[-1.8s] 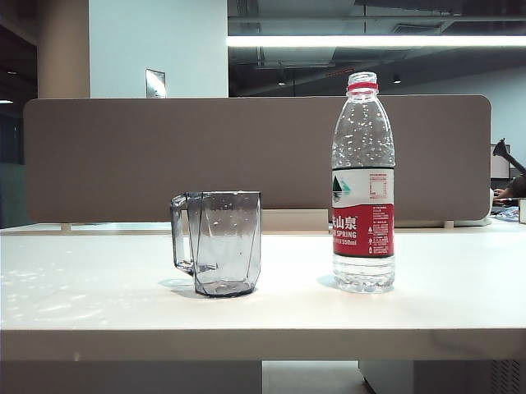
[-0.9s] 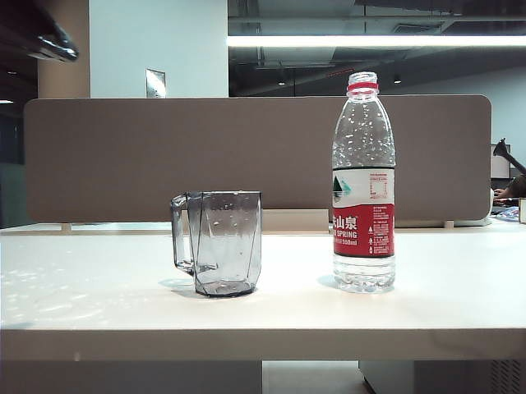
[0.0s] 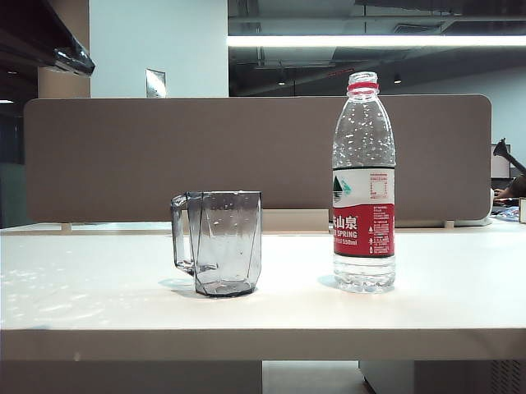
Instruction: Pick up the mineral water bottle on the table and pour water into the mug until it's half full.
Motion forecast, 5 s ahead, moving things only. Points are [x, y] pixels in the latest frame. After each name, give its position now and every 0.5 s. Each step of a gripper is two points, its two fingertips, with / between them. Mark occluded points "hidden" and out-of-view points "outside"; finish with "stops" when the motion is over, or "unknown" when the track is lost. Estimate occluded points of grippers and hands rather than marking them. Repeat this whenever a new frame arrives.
robot's left gripper: [93, 71]/[93, 71] [78, 37]/[78, 37] [72, 23]/[72, 23] stops
robot's right gripper: outside outside outside [456, 131]/[467, 134] [494, 196]/[507, 202] [460, 215]/[480, 217] [426, 212]/[471, 216] [408, 229]/[472, 233] [346, 225]/[409, 231] [318, 231]/[377, 236] [329, 226]/[370, 230]

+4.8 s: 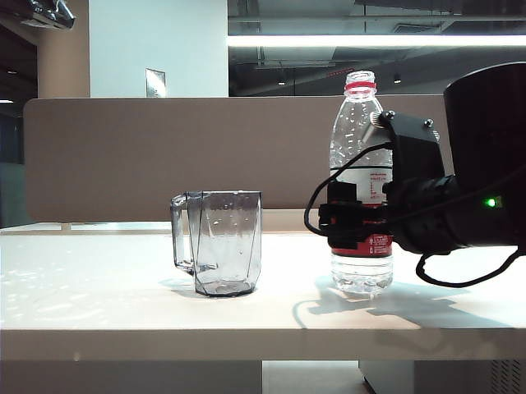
clear water bottle with red label: [362, 185] [362, 186] [360, 185] [350, 188] [338, 188] [332, 177] [331, 156] [333, 150] [334, 146] [334, 143] [329, 146]
robot's right gripper: [321, 227]/[374, 231] [335, 227]/[364, 229] [340, 229]/[368, 223] [345, 235]/[368, 220] [348, 226]/[363, 203] [359, 209]/[362, 180] [357, 178]/[359, 149] [362, 166]/[360, 137] [363, 159]/[360, 130] [365, 155]/[362, 126] [348, 166]/[354, 137]

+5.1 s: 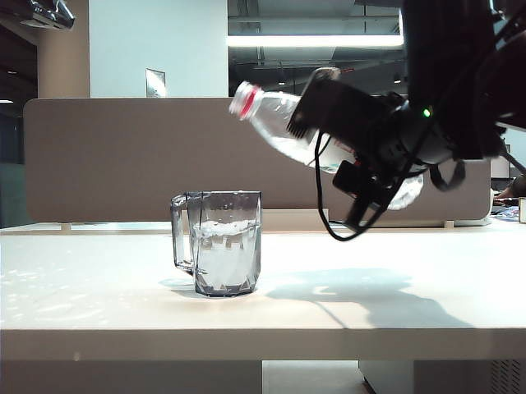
clear water bottle with red label: [328, 147] [352, 128] [345, 167] [340, 184] [340, 184] [339, 185] stops
robot's right gripper: [346, 179]/[359, 152] [330, 173]/[360, 172] [321, 208]/[350, 209] [314, 224]/[342, 226] [314, 224]/[343, 226] [301, 234]/[355, 236] [321, 254]/[381, 253] [402, 227]/[467, 227] [422, 172]/[476, 176] outside outside

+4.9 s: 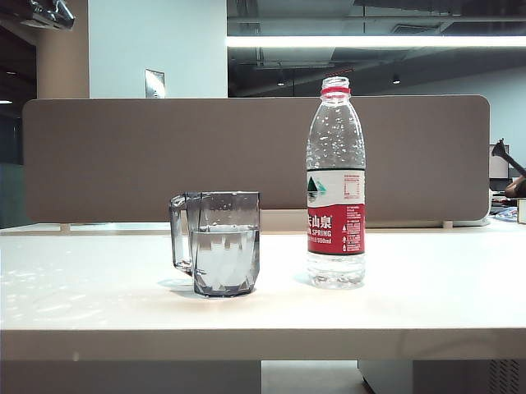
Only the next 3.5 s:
robot's left gripper: [72, 25]/[72, 25] [72, 25]/[72, 25] [72, 25]/[72, 25] [72, 25]/[72, 25] [49, 34]/[49, 34] outside outside outside

